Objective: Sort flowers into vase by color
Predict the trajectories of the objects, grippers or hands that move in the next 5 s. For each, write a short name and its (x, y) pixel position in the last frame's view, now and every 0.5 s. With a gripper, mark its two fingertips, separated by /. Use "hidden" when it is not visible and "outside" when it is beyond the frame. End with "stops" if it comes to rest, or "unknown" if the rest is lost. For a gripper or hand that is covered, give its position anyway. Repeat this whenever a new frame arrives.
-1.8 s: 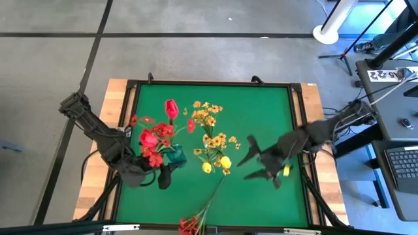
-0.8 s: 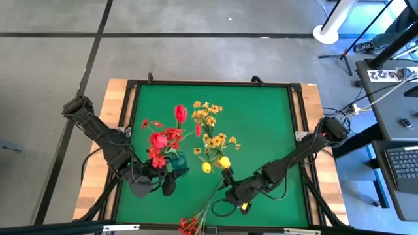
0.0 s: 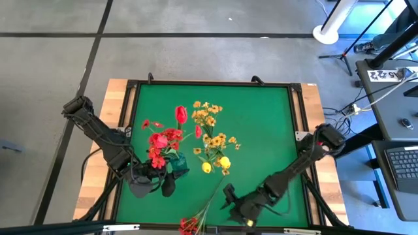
red poppy bunch: (199, 214) (199, 214) (199, 214) (191, 205) (196, 219) (219, 224) (246, 204) (222, 165) (206, 158) (210, 152) (209, 145)
teal vase with red flowers: (178, 164) (179, 163) (179, 163) (179, 163) (176, 166) (176, 165) (189, 176) (198, 178) (200, 175) (199, 180) (199, 181)
robot's left gripper: (185, 158)/(189, 169) (185, 157)/(189, 168) (185, 157)/(189, 168) (185, 157)/(189, 168) (183, 161)/(186, 173) (183, 160)/(186, 172) (197, 169)/(199, 182) (205, 171)/(207, 184) (209, 162)/(212, 175) (207, 173)/(208, 187) (206, 174)/(207, 188)
robot's right gripper: (227, 218)/(221, 208) (217, 203)/(212, 194) (217, 195)/(214, 187) (218, 191)/(217, 191) (224, 202)/(224, 202) (235, 207)/(235, 207) (234, 189)/(234, 189) (204, 168)/(204, 168) (200, 167)/(200, 167) (199, 167)/(199, 167) (197, 165)/(197, 165)

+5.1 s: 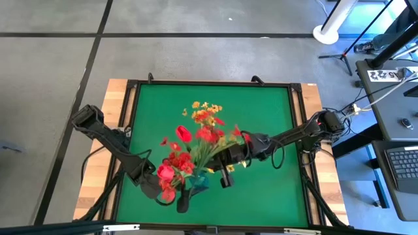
red poppy bunch: (209, 144) (206, 136) (208, 136) (209, 136) (209, 136) (215, 139) (218, 142) (219, 145) (220, 149) (221, 153) (225, 155)
teal vase with red flowers: (199, 181) (198, 178) (198, 178) (198, 177) (198, 177) (196, 178) (193, 180) (190, 182) stops
robot's left gripper: (206, 173)/(208, 187) (205, 171)/(207, 184) (205, 170)/(207, 183) (205, 168)/(207, 182) (205, 168)/(208, 181) (203, 170)/(206, 183) (200, 173)/(203, 186) (196, 177)/(198, 190) (193, 177)/(195, 189) (195, 173)/(197, 185) (194, 173)/(196, 186)
robot's right gripper: (196, 163)/(196, 163) (193, 159)/(193, 159) (201, 170)/(198, 162) (201, 172)/(197, 158) (198, 165)/(196, 153) (201, 161)/(201, 161) (206, 159)/(206, 158) (207, 161)/(207, 161) (207, 159)/(207, 159) (204, 162)/(204, 162) (206, 163)/(206, 163)

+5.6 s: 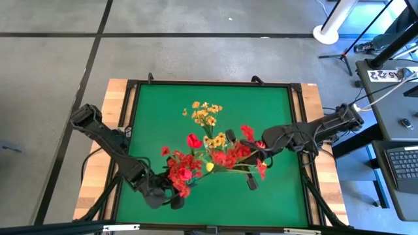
red poppy bunch: (230, 158) (226, 158) (223, 157) (223, 155) (221, 160) (210, 170) (206, 173) (196, 173) (177, 158) (172, 134) (173, 120)
teal vase with red flowers: (187, 180) (188, 180) (188, 181) (187, 181) (189, 180) (191, 180) (188, 182) (181, 180) (173, 171) (171, 154) (169, 141)
robot's left gripper: (194, 171)/(197, 183) (197, 173)/(199, 185) (197, 174)/(198, 187) (197, 176)/(198, 188) (199, 173)/(200, 186) (202, 173)/(203, 186) (200, 174)/(201, 187) (194, 173)/(197, 187) (180, 163)/(185, 174) (175, 143)/(180, 151) (170, 126)/(178, 132)
robot's right gripper: (215, 170)/(215, 170) (209, 170)/(209, 170) (208, 168)/(208, 168) (207, 164)/(207, 164) (207, 168)/(207, 168) (201, 176)/(201, 176) (202, 180)/(201, 179) (214, 188)/(207, 173) (234, 183)/(228, 167) (235, 183)/(231, 167) (249, 164)/(247, 148)

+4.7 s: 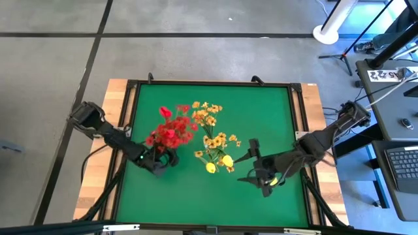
red poppy bunch: (178, 127) (170, 115) (167, 114) (170, 114) stops
teal vase with red flowers: (171, 146) (168, 138) (168, 138) (168, 136) stops
robot's left gripper: (175, 135)/(181, 143) (168, 125)/(176, 130) (168, 128)/(178, 135) (168, 133)/(177, 141) (161, 136)/(169, 145) (162, 142)/(166, 150) (152, 132)/(152, 132) (155, 143)/(155, 143) (157, 142)/(157, 142) (162, 156)/(162, 156) (169, 152)/(169, 152)
robot's right gripper: (237, 179)/(233, 163) (254, 151)/(253, 136) (257, 145)/(256, 130) (256, 145)/(256, 131) (258, 143)/(257, 129) (259, 136)/(260, 123) (269, 125)/(270, 115) (269, 127)/(269, 125) (263, 130)/(263, 130) stops

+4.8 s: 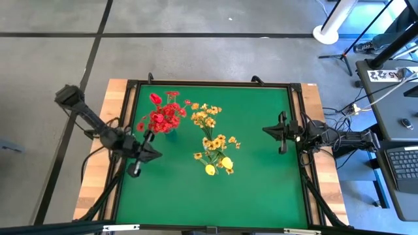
robot's left gripper: (161, 156)/(161, 156) (172, 151)/(172, 151) (169, 147)/(169, 147) (164, 146)/(164, 146) stops

